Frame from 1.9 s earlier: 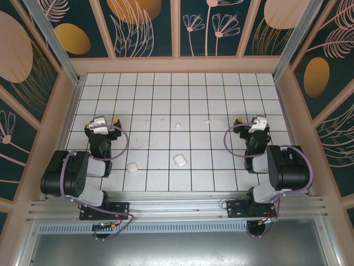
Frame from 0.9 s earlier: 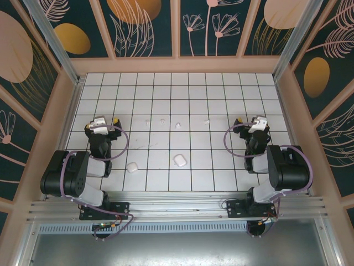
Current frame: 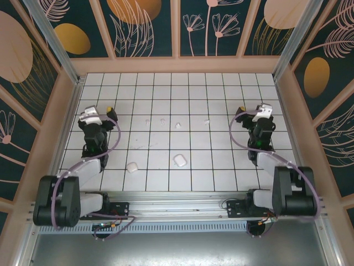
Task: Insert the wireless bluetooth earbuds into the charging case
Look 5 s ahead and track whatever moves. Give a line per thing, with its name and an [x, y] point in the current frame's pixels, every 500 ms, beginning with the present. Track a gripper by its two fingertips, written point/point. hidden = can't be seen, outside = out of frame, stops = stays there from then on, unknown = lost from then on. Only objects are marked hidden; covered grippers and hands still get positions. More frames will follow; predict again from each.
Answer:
small white charging case: [132, 167] [132, 167] hidden hidden hidden hidden [161, 120] [163, 122] [165, 124] [168, 123] [184, 112]
robot's left gripper: [88, 115]/[108, 109] [94, 130]/[111, 119] [122, 160]/[140, 153] [126, 168]/[139, 163] [129, 171]/[139, 167] [136, 159]/[143, 158] [153, 124]/[159, 127] [162, 120]/[166, 126] [165, 122]/[168, 130] [161, 119]/[167, 131] [160, 102]/[171, 111]
robot's right gripper: [243, 108]/[262, 112] [220, 112]/[237, 115] [184, 135]/[201, 133] [177, 140]/[194, 137] [177, 141]/[195, 138] [184, 132]/[201, 132] [190, 120]/[203, 119] [181, 124]/[188, 123] [167, 128]/[174, 126] [166, 126]/[167, 126] [189, 113]/[190, 113]

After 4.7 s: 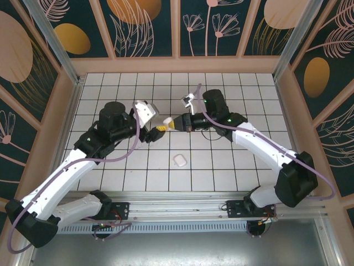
small white charging case: [169, 123] [189, 107] [185, 105] [180, 108] [178, 110] [175, 120] [174, 126] [174, 129] [175, 129] [175, 130] [175, 132]
robot's left gripper: [155, 110]/[166, 126] [169, 105]/[177, 110] [177, 104]/[180, 107] [178, 106]/[179, 107] [176, 108]/[176, 109] [172, 117]/[173, 119] [172, 123]/[173, 126] [173, 126]/[174, 129] [173, 123]/[175, 133] [165, 119]/[170, 133] [172, 131]/[173, 141]
robot's right gripper: [171, 125]/[172, 125] [191, 108]/[192, 108] [186, 109]/[187, 108] [181, 111]/[182, 110] [180, 112]/[183, 109] [184, 120]/[189, 114] [180, 130]/[183, 124] [177, 132]/[178, 129] [178, 132]/[179, 130] [182, 129]/[182, 127] [180, 133]/[180, 131]

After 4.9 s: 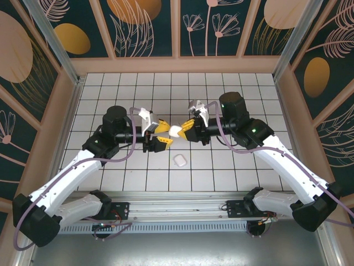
small white charging case: [175, 131] [175, 132] [175, 132] [168, 137] [167, 137] [165, 136] [159, 135] [153, 133] [147, 131] [145, 134] [145, 134]
robot's left gripper: [171, 129]/[173, 141] [173, 130]/[174, 140] [173, 132]/[173, 135] [167, 137]/[167, 140] [165, 137]/[166, 140] [164, 137]/[165, 140] [163, 140]/[164, 142] [157, 136]/[158, 139] [145, 133]/[147, 136] [144, 136]/[146, 139] [144, 137]/[146, 139]
robot's right gripper: [180, 133]/[180, 131] [179, 134]/[179, 132] [178, 135]/[181, 127] [176, 136]/[180, 125] [168, 139]/[174, 127] [166, 135]/[173, 124] [173, 120]/[182, 113] [178, 113]/[189, 110] [162, 112]/[171, 112] [144, 118]/[151, 118] [145, 117]/[151, 118]

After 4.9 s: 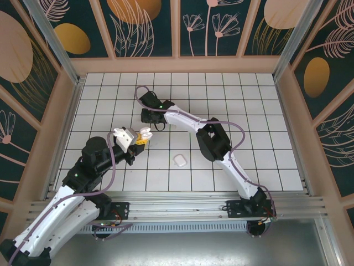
small white charging case: [145, 134] [145, 135] [145, 135] [145, 135] [152, 134] [155, 133] [155, 133] [155, 134] [155, 135] [157, 136] [161, 136]
robot's left gripper: [144, 137]/[146, 139] [144, 137]/[146, 140] [143, 138]/[145, 140] [143, 138]/[145, 141] [151, 136]/[153, 138] [153, 135]/[155, 137] [154, 135]/[156, 138] [153, 137]/[155, 139] [153, 137]/[155, 139] [155, 141]/[157, 143] [160, 141]/[161, 143]
robot's right gripper: [145, 118]/[151, 118] [146, 120]/[151, 120] [148, 121]/[149, 121] [160, 135]/[162, 135] [187, 144]/[189, 144] [189, 141]/[196, 141] [186, 141]/[193, 141] [189, 145]/[196, 145] [190, 147]/[195, 146] [191, 145]/[193, 145] [191, 134]/[193, 134]

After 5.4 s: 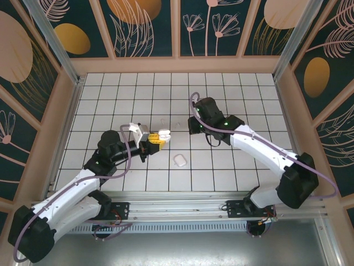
small white charging case: [164, 136] [169, 137] [172, 134] [172, 131] stops
pale pink earbud: hidden hidden [181, 121] [175, 125] [172, 127] [170, 128] stops
robot's left gripper: [163, 138]/[164, 141] [167, 139]/[168, 141] [173, 136]/[174, 138] [171, 132]/[172, 134] stops
robot's right gripper: [191, 123]/[192, 123] [191, 115]/[192, 115] [183, 119]/[184, 119] [175, 125]/[176, 125] [172, 126]/[172, 126] [171, 129]/[172, 128] [171, 130]/[171, 130] [171, 131]/[171, 130] [170, 132]/[171, 130] stops

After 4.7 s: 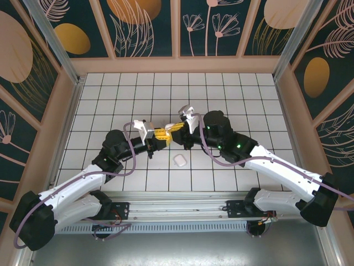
small white charging case: [170, 131] [169, 131] [169, 130] [167, 130] [166, 131] [160, 129] [145, 132] [136, 134] stops
pale pink earbud: [168, 130] [168, 130] [167, 130] hidden hidden [158, 129] [143, 131] [135, 134] stops
robot's left gripper: [170, 133]/[171, 135] [170, 134]/[171, 136] [169, 133]/[170, 135] [167, 132]/[168, 135] [166, 133]/[167, 135] [161, 132]/[163, 134] [143, 136]/[145, 137] [135, 137]/[137, 138] [136, 139]/[139, 140] stops
robot's right gripper: [169, 132]/[171, 130] [168, 135]/[171, 131] [167, 133]/[171, 129] [164, 126]/[167, 123] [163, 128]/[163, 128] [162, 124]/[163, 124] [169, 108]/[171, 108] [156, 113]/[159, 112] [161, 121]/[164, 121] [161, 125]/[163, 125] [153, 130]/[158, 131]

